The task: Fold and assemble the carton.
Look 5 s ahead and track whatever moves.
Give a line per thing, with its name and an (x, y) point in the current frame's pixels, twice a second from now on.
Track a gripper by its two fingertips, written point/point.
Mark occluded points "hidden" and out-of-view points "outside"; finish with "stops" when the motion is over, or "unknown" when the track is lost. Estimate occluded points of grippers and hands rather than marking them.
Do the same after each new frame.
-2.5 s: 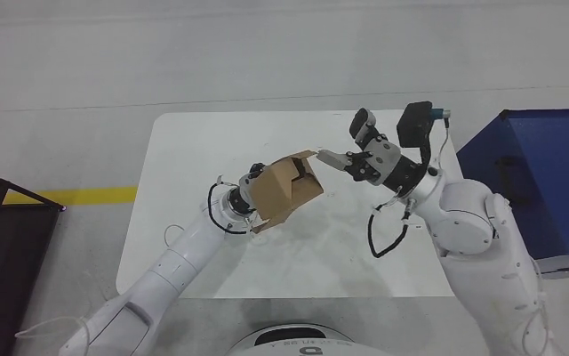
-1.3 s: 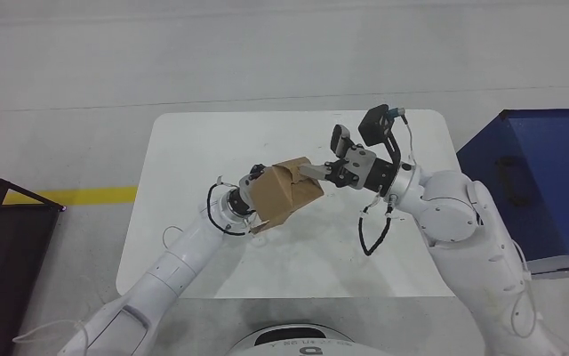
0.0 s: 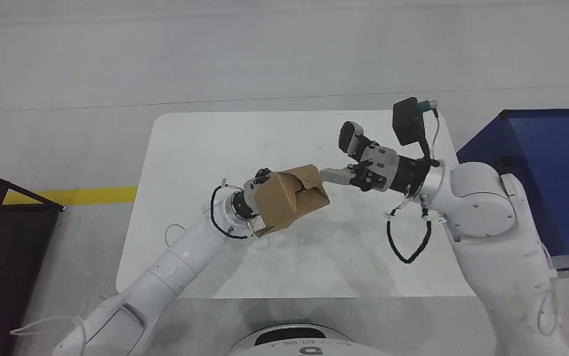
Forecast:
brown cardboard carton: (291, 197) (299, 201) (304, 205) (305, 207) (300, 205) (303, 205) (304, 206) (304, 209) (303, 210) (304, 210) (309, 207)
robot's left gripper: (295, 173)/(295, 173) (305, 177)/(305, 177) (317, 181)/(317, 180) stops
robot's right gripper: (320, 180)/(335, 132) (340, 164)/(341, 121) (342, 181)/(333, 126) (318, 177)/(319, 136) (329, 185)/(326, 136) (326, 199)/(327, 137) (359, 166)/(347, 113) (322, 182)/(321, 145) (327, 206)/(324, 145) (323, 204)/(324, 147) (333, 191)/(334, 128)

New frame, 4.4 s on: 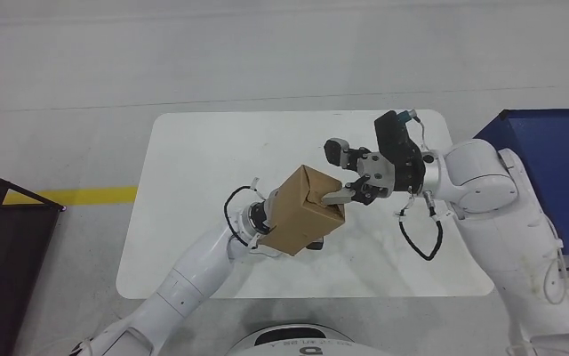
brown cardboard carton: (303, 210) (308, 207) (312, 205) (318, 203) (302, 196) (290, 190) (294, 193) (286, 195) (279, 197) stops
robot's left gripper: (321, 185)/(321, 185) (320, 183)/(320, 182) (317, 180)/(317, 179) (332, 178)/(332, 177) (324, 170)/(324, 170) (307, 174)/(307, 174) (300, 181)/(317, 178) (273, 160)/(300, 119) (240, 230)/(238, 181) (247, 226)/(260, 183) (260, 215)/(269, 193)
robot's right gripper: (323, 206)/(323, 150) (322, 197)/(327, 137) (347, 181)/(344, 119) (344, 181)/(348, 123) (362, 156)/(372, 101) (404, 162)/(420, 114) (399, 196)/(409, 154) (346, 210)/(362, 170) (330, 205)/(348, 163) (338, 197)/(359, 160) (350, 193)/(371, 158)

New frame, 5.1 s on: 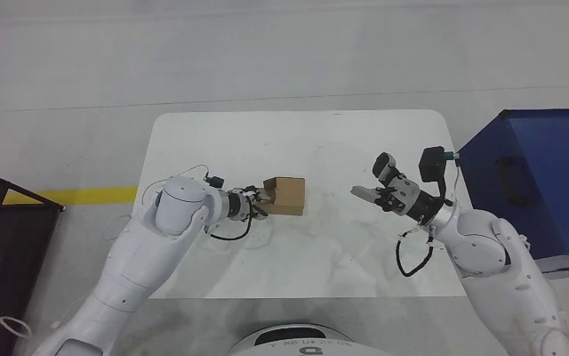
brown cardboard carton: (280, 197) (294, 185) (293, 200) (311, 200) (313, 200) (311, 199) (296, 206) (294, 208) (286, 204) (279, 202) (278, 203)
robot's left gripper: (264, 213)/(272, 193) (276, 193)/(276, 192) (276, 187)/(277, 187) (296, 189)/(296, 189) (298, 191)/(298, 191) (275, 201)/(287, 197) (243, 218)/(266, 202) (247, 221)/(271, 204) (240, 218)/(260, 198) (241, 223)/(264, 203) (243, 222)/(266, 202)
robot's right gripper: (352, 193)/(372, 158) (352, 194)/(373, 159) (352, 192)/(376, 158) (329, 202)/(353, 172) (323, 198)/(336, 180) (324, 184)/(324, 184) (301, 195)/(301, 194) (298, 207)/(298, 195) (307, 193)/(328, 149) (293, 192)/(323, 159) (288, 195)/(313, 168)

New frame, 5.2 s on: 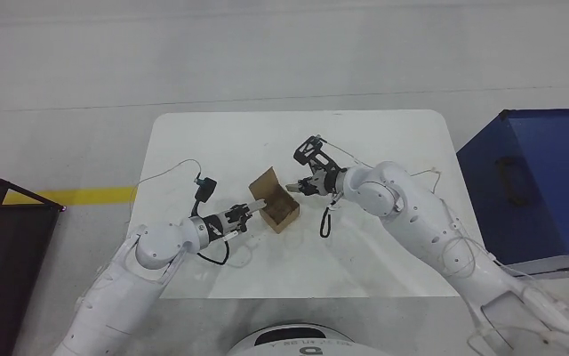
brown cardboard carton: (277, 204) (277, 205) (281, 202) (313, 188) (311, 193) (307, 193) (307, 193) (305, 188) stops
robot's left gripper: (243, 221)/(266, 201) (244, 220)/(266, 200) (244, 218)/(266, 197) (245, 215)/(267, 194) (248, 212)/(272, 191) (249, 201)/(281, 183) (271, 193)/(303, 184) (291, 192)/(298, 191) (278, 198)/(300, 193) (233, 208)/(269, 192) (254, 198)/(289, 181)
robot's right gripper: (284, 191)/(309, 166) (280, 199)/(303, 177) (289, 194)/(290, 193) (318, 184)/(333, 179) (323, 200)/(338, 196) (312, 206)/(329, 197) (314, 210)/(329, 201) (313, 210)/(328, 201) (313, 208)/(329, 198) (312, 196)/(326, 188) (303, 200)/(318, 190)

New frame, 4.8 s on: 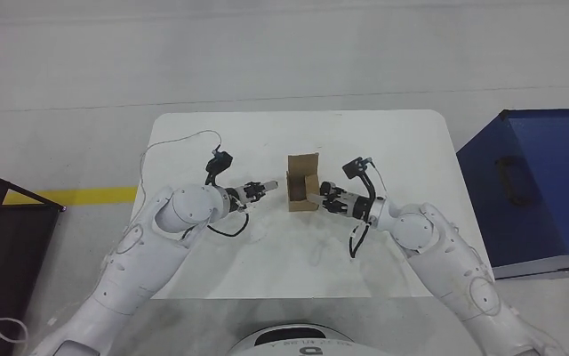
brown cardboard carton: (303, 186) (300, 188) (300, 194) (296, 194) (293, 188) stops
robot's left gripper: (243, 201)/(278, 183) (260, 199)/(297, 183) (280, 193)/(288, 192) (286, 200)/(287, 200) (242, 189)/(283, 187) (221, 197)/(245, 167) (252, 171)/(280, 141) (261, 186)/(297, 172) (263, 190)/(300, 179) (264, 192)/(301, 180) (266, 196)/(301, 184)
robot's right gripper: (306, 198)/(320, 188) (300, 204)/(315, 193) (305, 200)/(319, 188) (329, 179)/(349, 168) (307, 175)/(327, 161) (297, 193)/(314, 173) (302, 208)/(321, 182) (305, 208)/(324, 182) (298, 202)/(314, 177) (293, 201)/(308, 178) (295, 197)/(307, 179)

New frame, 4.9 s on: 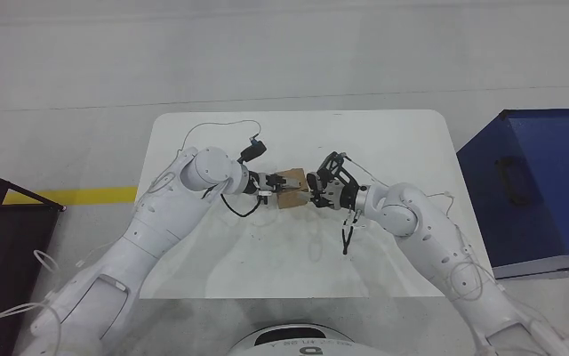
brown cardboard carton: (292, 189) (293, 188) (292, 187) (300, 203) (313, 230) stops
robot's left gripper: (266, 196)/(301, 183) (266, 193)/(298, 176) (268, 162)/(295, 148) (293, 183)/(320, 170) (298, 213)/(324, 202) (286, 231)/(310, 219) (290, 227)/(315, 217) (291, 227)/(317, 217) (293, 222)/(317, 212) stops
robot's right gripper: (294, 197)/(307, 179) (295, 198)/(309, 179) (295, 197)/(310, 176) (326, 195)/(344, 173) (341, 211)/(358, 182) (339, 228)/(356, 194) (332, 236)/(347, 200) (327, 238)/(341, 203) (333, 226)/(351, 193) (334, 233)/(351, 199) (334, 225)/(352, 194)

